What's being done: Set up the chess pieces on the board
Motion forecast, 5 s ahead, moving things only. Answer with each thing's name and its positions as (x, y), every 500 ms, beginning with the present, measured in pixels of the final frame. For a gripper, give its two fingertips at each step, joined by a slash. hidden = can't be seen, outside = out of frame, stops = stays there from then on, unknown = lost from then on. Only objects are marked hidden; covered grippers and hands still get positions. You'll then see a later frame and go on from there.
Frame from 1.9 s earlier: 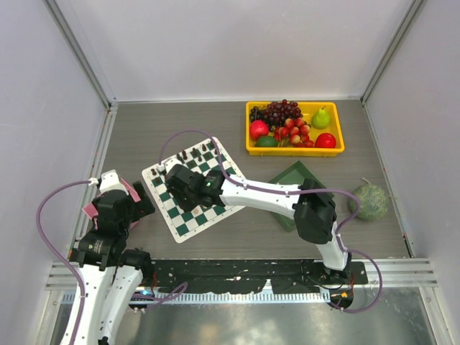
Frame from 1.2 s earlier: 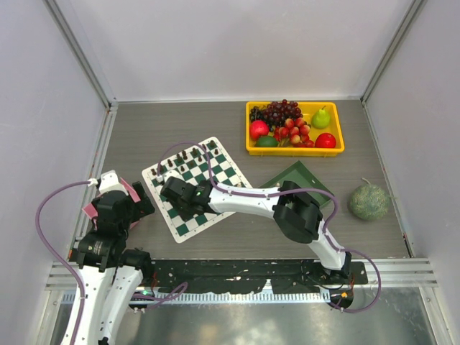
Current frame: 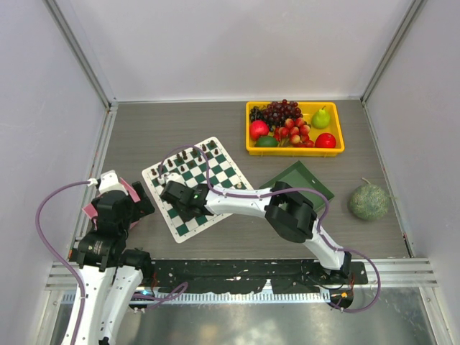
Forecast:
robot's right gripper: (184, 216)/(187, 214) (186, 205)/(196, 197) (257, 173)/(273, 170) (295, 188)/(307, 190) (290, 188)/(299, 190) (290, 188)/(298, 189) (291, 189)/(296, 190) (294, 188)/(297, 188) (296, 175)/(299, 175) (254, 183)/(257, 182) (193, 205)/(195, 204)

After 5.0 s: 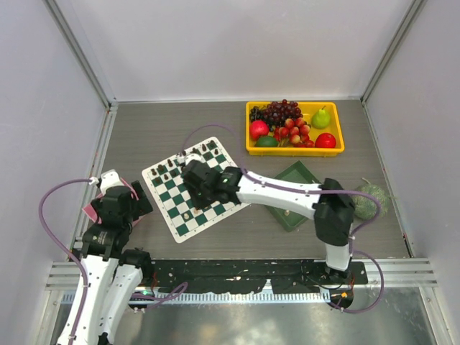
robot's right gripper: (194, 204)/(197, 202) (180, 217)/(183, 215) (174, 219)/(176, 217) (176, 221)/(178, 219) (173, 222)/(181, 216) (219, 171)/(232, 167) (294, 184)/(306, 186) (289, 195)/(298, 196) (285, 196)/(293, 196) (286, 197)/(292, 197) (289, 196)/(292, 196)

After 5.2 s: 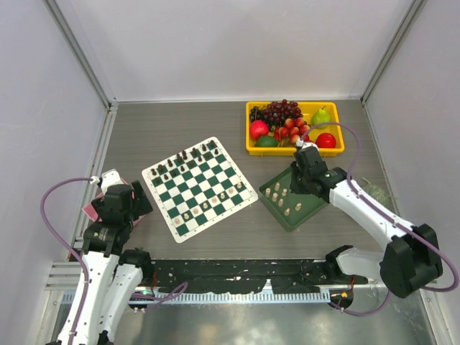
robot's right gripper: (292, 188)/(295, 188) (265, 186)/(268, 185) (249, 194)/(252, 193) (244, 192)/(247, 191) (243, 192)/(246, 191) (242, 193)/(248, 191) (254, 174)/(265, 172) (296, 190)/(307, 192) (294, 201)/(305, 202) (295, 205)/(301, 206) (297, 204)/(302, 205)

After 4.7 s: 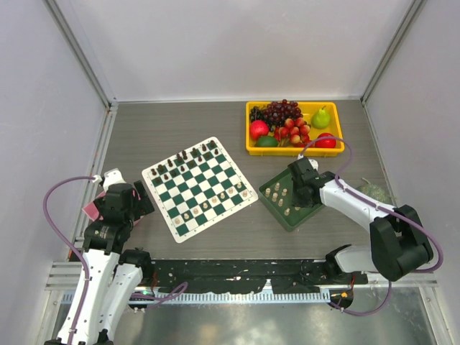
white chess knight: (298, 206) hidden hidden (235, 198) hidden hidden hidden (236, 198) stops
robot's right gripper: (296, 205)/(301, 205) (296, 197)/(300, 198) (256, 188)/(261, 187) (236, 197)/(241, 195) (235, 198)/(239, 196) (235, 198)/(239, 196) (234, 198)/(239, 197) (231, 195)/(239, 192) (259, 175)/(273, 174) (287, 188)/(299, 190) (281, 195)/(288, 196)

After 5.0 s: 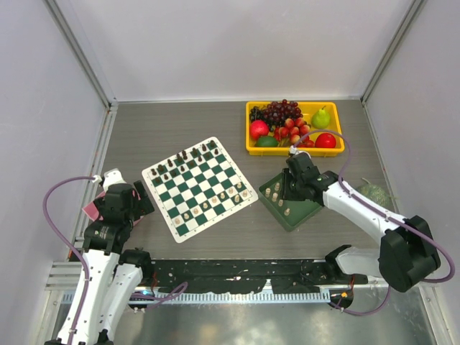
robot's right gripper: (281, 196)/(288, 196) (280, 201)/(286, 201) (279, 200)/(285, 200) (281, 200)/(284, 200) (285, 193)/(288, 193) (266, 189)/(269, 189) (232, 199)/(235, 198) (226, 202)/(229, 201) stops

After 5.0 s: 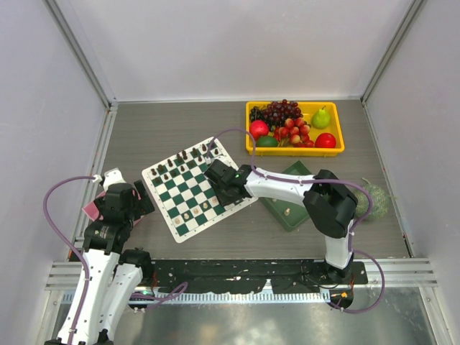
robot's right gripper: (223, 203)/(231, 199) (219, 191)/(232, 185) (243, 183)/(264, 177) (278, 174)/(304, 175) (290, 183)/(308, 185) (282, 186)/(297, 188) (273, 186)/(286, 186) (271, 192)/(280, 192) stops

